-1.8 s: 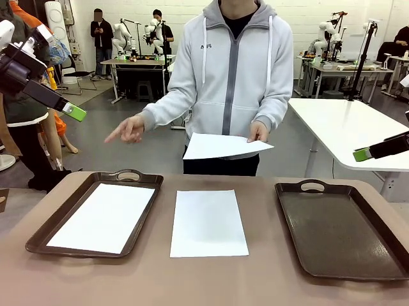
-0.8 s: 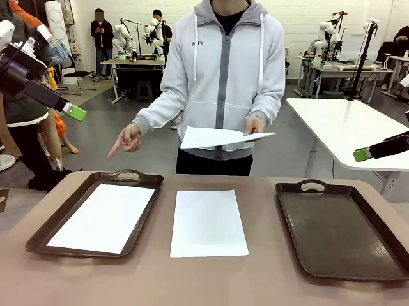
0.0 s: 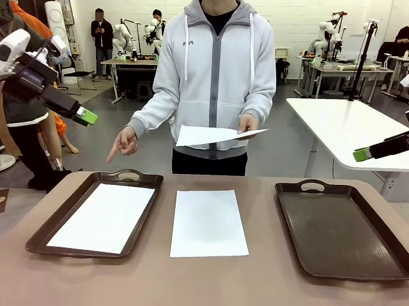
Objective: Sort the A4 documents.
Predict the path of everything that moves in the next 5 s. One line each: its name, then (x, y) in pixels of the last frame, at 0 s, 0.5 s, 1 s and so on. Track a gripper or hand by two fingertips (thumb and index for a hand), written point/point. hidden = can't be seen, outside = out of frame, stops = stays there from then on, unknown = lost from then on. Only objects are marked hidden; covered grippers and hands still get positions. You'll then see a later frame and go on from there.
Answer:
white paper sheet: (216, 135) (215, 135) (212, 136) (208, 137) (209, 136) (210, 135) (211, 135) (211, 135) (209, 141) (207, 145) (196, 147)
hand on the right: (238, 133)/(240, 139) (238, 132)/(241, 138) (236, 133)/(242, 138) (234, 134)/(241, 138) (235, 133)/(241, 138) (235, 133)/(242, 137) (235, 133)/(242, 137) (235, 134)/(242, 138) (234, 132)/(242, 137) (238, 130)/(242, 134) (228, 29)/(228, 27)
robot's left gripper: (94, 121)/(89, 123) (121, 134)/(107, 149) (149, 127)/(137, 151) (170, 120)/(162, 147) (185, 119)/(177, 146) (189, 114)/(185, 143) (195, 122)/(193, 139) (194, 130)/(194, 133) stops

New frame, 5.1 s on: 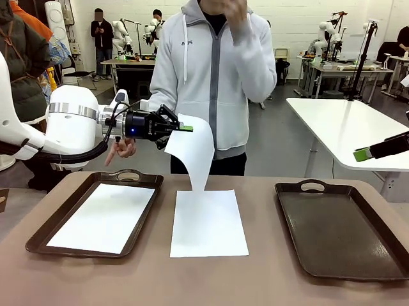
white paper sheet: (194, 147) (199, 152) (191, 155) (158, 175) (131, 190) (120, 199) (109, 210) (105, 214) stops
hand on the left: (123, 150)/(105, 165) (127, 150)/(109, 166) (126, 150)/(109, 166) (125, 150)/(107, 165) (123, 149)/(106, 164) (124, 149)/(107, 161) (121, 148)/(105, 163) (123, 149)/(107, 164) (125, 149)/(109, 164) (127, 143)/(112, 158) (143, 154)/(132, 164)
hand on the right: (225, 3)/(225, 0) outside outside outside outside outside (220, 158)/(224, 163) (245, 173)/(249, 177) stops
robot's left gripper: (192, 131)/(192, 131) (192, 131)/(192, 131) (189, 133)/(189, 133) (158, 150)/(158, 150) (128, 167)/(128, 167) (113, 183)/(113, 183) (104, 192)/(104, 192) (96, 199)/(96, 199) (96, 201)/(95, 201) (95, 195)/(87, 198) (91, 186)/(71, 191)

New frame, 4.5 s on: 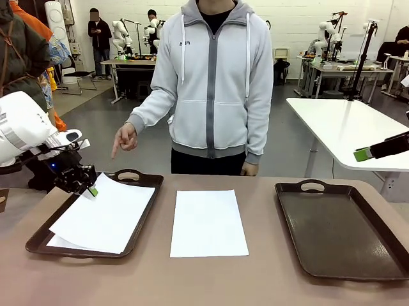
hand on the left: (127, 143)/(112, 158) (143, 154)/(132, 164) (159, 165)/(151, 170) (168, 171)/(162, 173) stops
robot's left gripper: (95, 195)/(87, 198) (91, 186)/(71, 191) (96, 183)/(72, 191) (94, 185)/(69, 192) (94, 185)/(69, 192) (105, 177)/(82, 182) (119, 134)/(101, 134) (100, 115)/(96, 114) (76, 120)/(72, 116) (76, 127)/(69, 124) (79, 129)/(72, 127)

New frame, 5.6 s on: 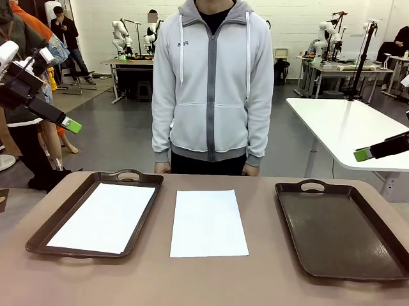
white paper sheet: (208, 223) (208, 223) (208, 217) (209, 202) (210, 187) (210, 168) (210, 149) (214, 141) (217, 134) (220, 130) (222, 131)
hand on the left: (168, 171)/(162, 174) (177, 173)/(170, 180) (182, 179)/(173, 188) (178, 170)/(174, 177) (176, 160)/(175, 165) (183, 148)/(179, 151) (190, 135)/(183, 137) (176, 121)/(173, 125) (162, 106)/(163, 112) (150, 109)/(147, 116) (140, 137)/(125, 146)
hand on the right: (243, 174)/(247, 177) (238, 177)/(243, 180) (238, 183)/(243, 189) (240, 175)/(246, 179) (242, 166)/(248, 169) (239, 153)/(247, 156) (237, 140)/(247, 143) (240, 137)/(246, 141) (243, 134)/(245, 139) (246, 132)/(247, 138) (247, 132)/(252, 137)

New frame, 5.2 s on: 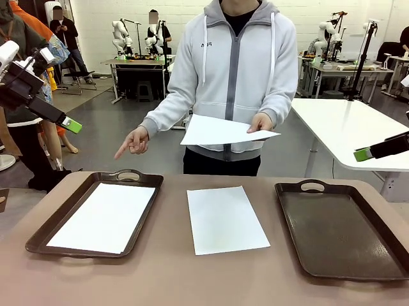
white paper sheet: (223, 131) (225, 131) (216, 126) (217, 125) (213, 126) (213, 126) (210, 125) stops
hand on the left: (136, 148)/(116, 158) (134, 147)/(114, 159) (128, 147)/(109, 159) stops
hand on the right: (248, 132)/(254, 137) (245, 130)/(252, 135) (237, 126)/(242, 134) (237, 126)/(241, 133) (235, 126)/(240, 134) (235, 126)/(239, 134) (233, 126)/(238, 134) stops
robot's left gripper: (79, 130)/(73, 128) (79, 130)/(73, 128) (79, 130)/(73, 128) (109, 125)/(94, 134) (138, 120)/(122, 141) (159, 108)/(148, 134) (175, 104)/(168, 133) (183, 100)/(178, 131) (188, 106)/(184, 137) (193, 104)/(192, 129) (194, 112)/(193, 122)

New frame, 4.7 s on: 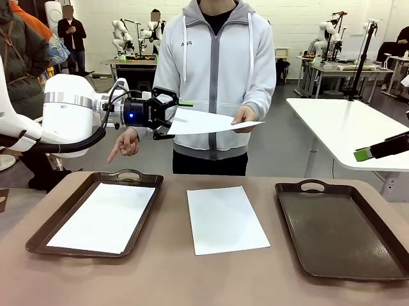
white paper sheet: (210, 122) (210, 122) (212, 125) (211, 136) (195, 140) (199, 140) (199, 140) (195, 145) (191, 150) (174, 158) (138, 172)
hand on the right: (232, 124)/(236, 131) (231, 123)/(238, 131) (233, 120)/(242, 126) (243, 125)/(246, 130) (238, 168)/(245, 170) (248, 167)/(252, 169) (248, 168)/(252, 170) stops
robot's left gripper: (194, 107)/(193, 126) (193, 115)/(193, 120) (193, 118)/(193, 118) (192, 120)/(192, 120) (192, 121)/(192, 121) (192, 121)/(192, 121) (192, 121)/(192, 121) (192, 121)/(192, 121) (192, 122)/(192, 122) (167, 134)/(167, 134) (140, 148)/(140, 148)

